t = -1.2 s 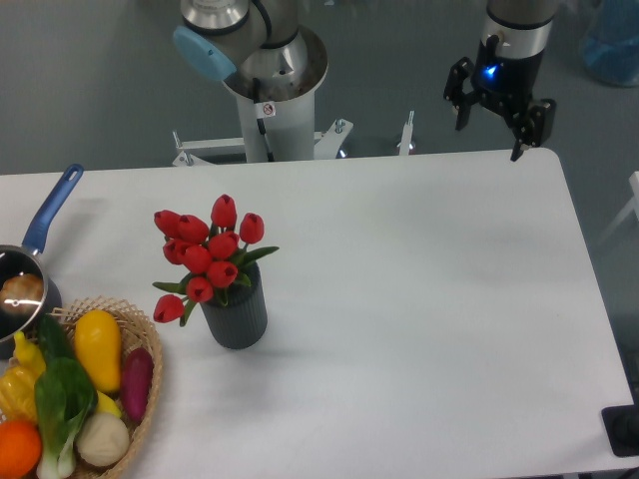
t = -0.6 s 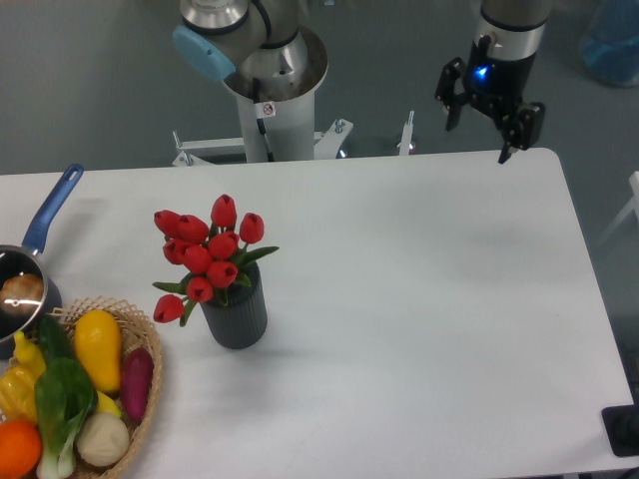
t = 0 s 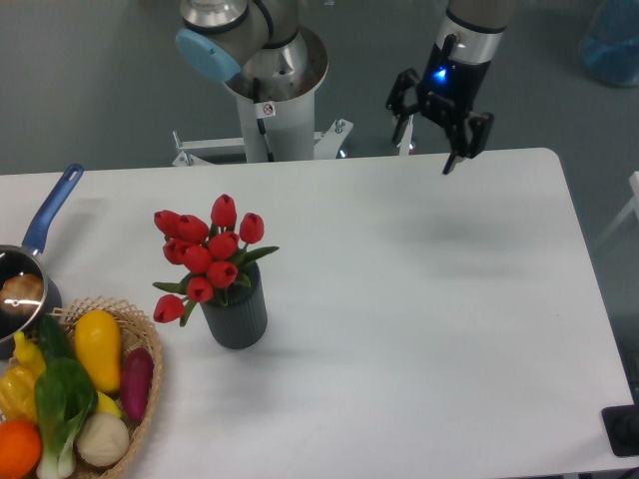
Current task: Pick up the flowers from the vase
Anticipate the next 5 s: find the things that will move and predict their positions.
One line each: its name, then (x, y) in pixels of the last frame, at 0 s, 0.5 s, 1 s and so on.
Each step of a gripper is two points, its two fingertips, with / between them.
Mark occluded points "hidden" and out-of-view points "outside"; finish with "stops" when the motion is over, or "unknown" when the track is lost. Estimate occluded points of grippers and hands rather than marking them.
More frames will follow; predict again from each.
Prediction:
red tulip bouquet: (210, 259) (210, 259) (210, 259) (210, 259) (209, 261) (206, 265) (206, 265) (213, 255) (233, 240) (270, 216) (309, 206)
gripper: (443, 171)/(396, 142) (378, 188)/(335, 153) (304, 230)/(266, 186) (268, 261)/(234, 212) (253, 290)/(220, 241) (224, 276)/(219, 269) (223, 262)/(223, 262) (227, 249)/(227, 249) (238, 237)/(238, 237) (266, 215)/(266, 215) (302, 201)/(302, 201)

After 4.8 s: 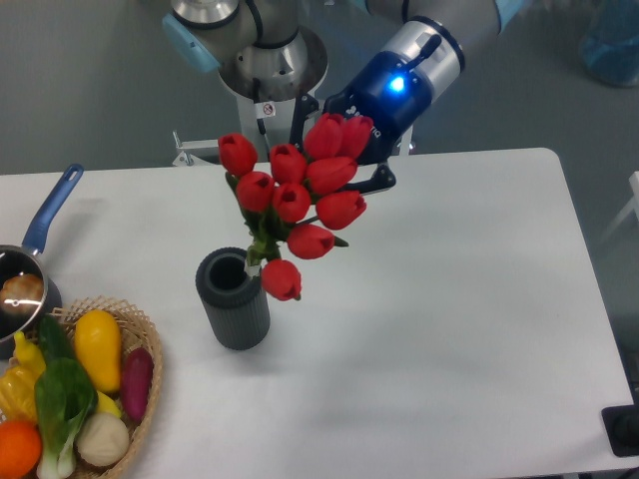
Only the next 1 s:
red tulip bouquet: (293, 201) (329, 212) (362, 231)
gripper: (288, 203)/(288, 203) (330, 207)/(330, 207) (372, 228)/(372, 228)

